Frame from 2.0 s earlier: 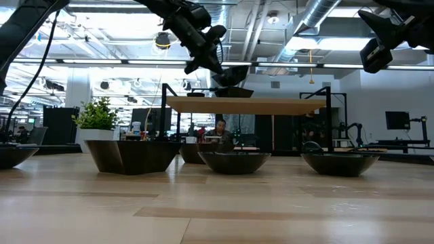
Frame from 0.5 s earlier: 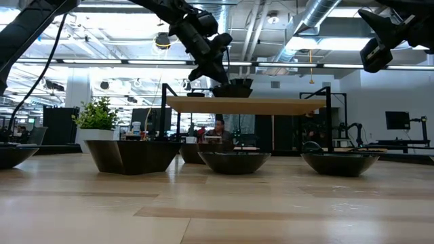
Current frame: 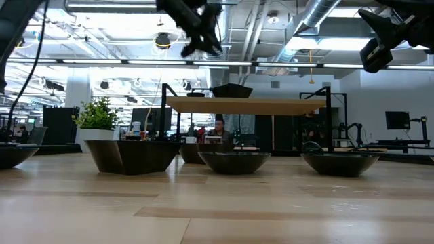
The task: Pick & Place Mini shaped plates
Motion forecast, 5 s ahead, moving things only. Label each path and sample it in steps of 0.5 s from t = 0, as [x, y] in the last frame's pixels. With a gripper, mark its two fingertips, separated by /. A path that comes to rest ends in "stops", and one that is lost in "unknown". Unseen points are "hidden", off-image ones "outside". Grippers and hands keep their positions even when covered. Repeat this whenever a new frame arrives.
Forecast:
black hexagonal mini plate: [207, 153] [207, 153] [207, 153] [207, 153] [207, 153] [207, 153] [207, 153] [207, 153] [211, 148] [218, 142] [218, 147]
robot's left gripper: [219, 54]/[222, 50] [185, 9]/[184, 1] [147, 23]/[145, 14] [136, 39]/[135, 30] [132, 25]/[130, 16] [127, 17]/[124, 8] stops
robot's right gripper: [368, 1]/[357, 14] outside/[358, 13] outside/[351, 9] outside [251, 14]/[253, 23] [219, 70]/[224, 76] [220, 113]/[231, 120] [222, 133]/[232, 138] [217, 137]/[227, 142] [214, 144]/[222, 149] [233, 132]/[241, 136]

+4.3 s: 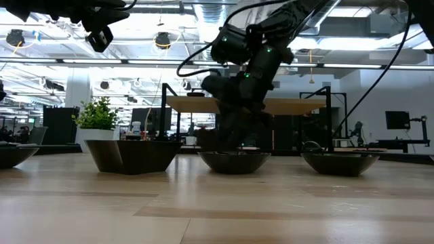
black hexagonal mini plate: [218, 140] [218, 145] [219, 150] [219, 153] [219, 153] [217, 153] [216, 153] [219, 153] [223, 143] [230, 94] [238, 45]
robot's left gripper: [128, 16]/[125, 7] [129, 15]/[125, 5] [129, 14]/[126, 5] [130, 12]/[126, 3] [130, 10]/[127, 1] [129, 8]/outside [129, 8]/outside [130, 6]/outside [130, 5]/outside stops
robot's right gripper: [216, 145]/[226, 150] [211, 135]/[219, 141] [240, 133]/[253, 138] [233, 135]/[247, 140] [228, 148]/[243, 153] [224, 146]/[236, 150] [227, 146]/[234, 149] [236, 148]/[237, 149] [238, 147]/[238, 147] [237, 121]/[237, 121] [239, 48]/[239, 48]

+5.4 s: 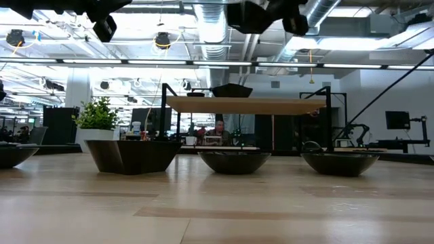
black hexagonal mini plate: [248, 18] [241, 45] [233, 70] [232, 79] [232, 85] [231, 86] stops
robot's left gripper: [131, 1]/outside outside outside outside outside outside outside outside outside outside outside
robot's right gripper: [261, 24]/[261, 24] [247, 41]/[247, 41] [243, 70]/[243, 70] [241, 79]/[241, 79] [241, 84]/[241, 84] [242, 85]/[242, 85] [242, 85]/[243, 87] [256, 41]/[257, 43] [303, 3]/[303, 8] outside/[261, 5] [201, 55]/[201, 60]

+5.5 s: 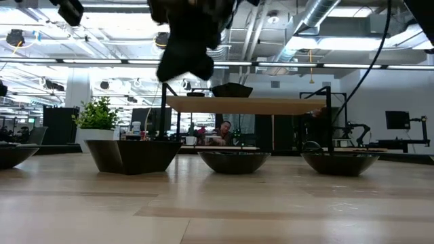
black hexagonal mini plate: [133, 157] [133, 157] [133, 157] [133, 157] [132, 155] [133, 153] [136, 152] [145, 154] [153, 155] [153, 155] [154, 147]
robot's right gripper: [160, 76]/[161, 80] [165, 115]/[167, 119] [163, 132]/[170, 140] [163, 141]/[170, 147] [164, 143]/[164, 144] [164, 144]/[164, 144] [168, 124]/[168, 124] [174, 128]/[174, 128] [176, 133]/[179, 136] [175, 143]/[182, 148] [176, 149]/[183, 153]

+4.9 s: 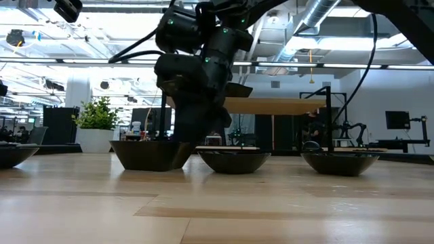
black hexagonal mini plate: [153, 155] [157, 116] [160, 77] [210, 1] [220, 24] [235, 43] [232, 65] [230, 81] [231, 85] [231, 87] [231, 89]
robot's right gripper: [175, 148]/[184, 154] [179, 151]/[179, 151] [183, 82]/[183, 82] outside [239, 25]/[239, 25] [249, 44]/[249, 44] [245, 66]/[245, 66] [244, 82]/[244, 82] [244, 85]/[244, 85] [242, 85]/[244, 85] [253, 81]/[257, 85]

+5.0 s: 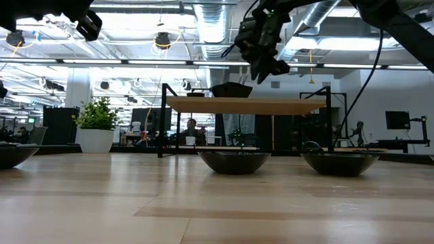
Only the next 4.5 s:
robot's left gripper: outside outside outside outside outside outside [62, 71]/[70, 63] [12, 110]/[24, 105] outside/[14, 122] outside
robot's right gripper: [253, 81]/[257, 85] [261, 7]/[264, 14] outside outside/[314, 2] outside/[313, 5] outside/[330, 8] outside/[339, 8] [341, 3]/[337, 14] stops

